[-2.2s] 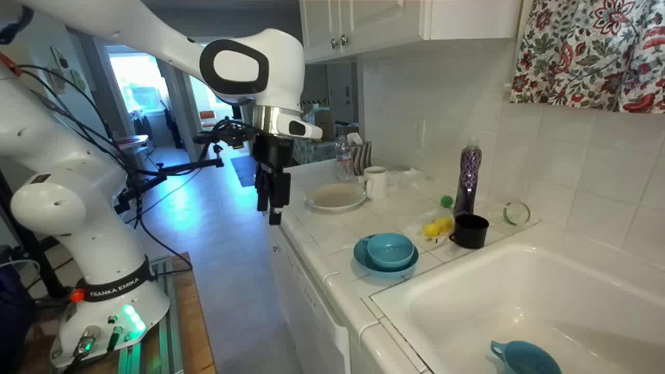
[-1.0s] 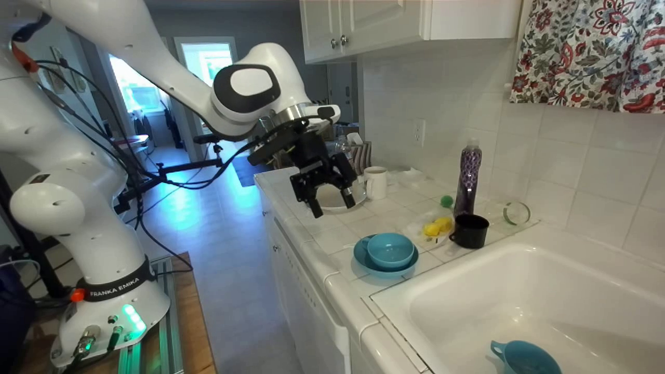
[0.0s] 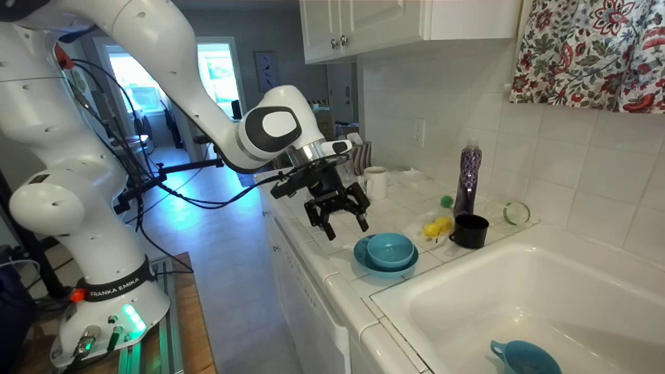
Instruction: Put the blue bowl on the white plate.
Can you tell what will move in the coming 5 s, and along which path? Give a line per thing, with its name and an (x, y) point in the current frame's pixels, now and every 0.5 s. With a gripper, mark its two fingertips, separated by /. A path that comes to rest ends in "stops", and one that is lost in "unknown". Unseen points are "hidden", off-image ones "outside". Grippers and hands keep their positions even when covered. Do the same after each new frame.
large blue bowl: (386, 258) (386, 258) (386, 258) (386, 258) (386, 258) (389, 259) (391, 260) (393, 248) (395, 237) (396, 224) (397, 207)
small light blue bowl: (390, 251) (390, 251) (390, 251) (391, 252) (392, 254) (393, 257) (394, 260) (395, 248) (395, 236) (396, 222) (397, 204)
gripper: (366, 229)/(336, 238) (368, 243)/(338, 248) (368, 246)/(341, 251) (368, 247)/(345, 251) (366, 249)/(353, 251) (366, 252)/(354, 254) (363, 254)/(362, 255) (365, 252)/(364, 252) (370, 226)/(369, 227) (369, 227)/(368, 227) (371, 213)/(370, 214)

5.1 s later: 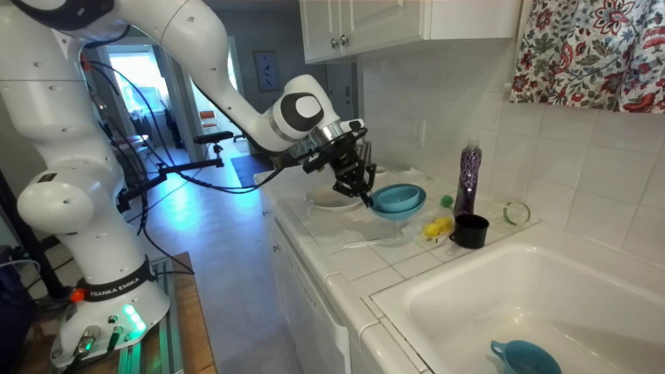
large blue bowl: (397, 203) (375, 184) (362, 177) (354, 171) (349, 170) (348, 172) (341, 184) (335, 187) (334, 190) (333, 192) (332, 195)
small light blue bowl: (397, 199) (376, 180) (363, 172) (355, 166) (349, 166) (348, 168) (342, 180) (336, 183) (336, 185) (336, 188) (336, 191)
gripper: (372, 205)/(371, 206) (357, 186)/(356, 187) (344, 180)/(343, 181) (340, 177)/(339, 178) (334, 175)/(333, 176) (334, 177)/(333, 178) (327, 187)/(327, 187) (321, 190)/(321, 190) (318, 193)/(317, 193) (317, 197)/(316, 197) (321, 194)/(313, 200)

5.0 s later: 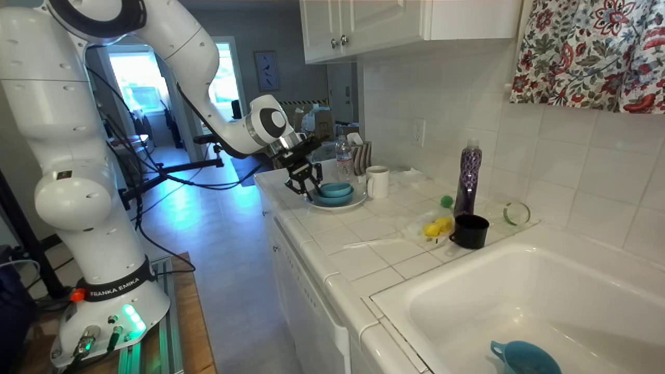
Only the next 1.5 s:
gripper: (321, 194)/(313, 200) (322, 182)/(305, 196) (322, 172)/(304, 189) (328, 172)/(311, 190)

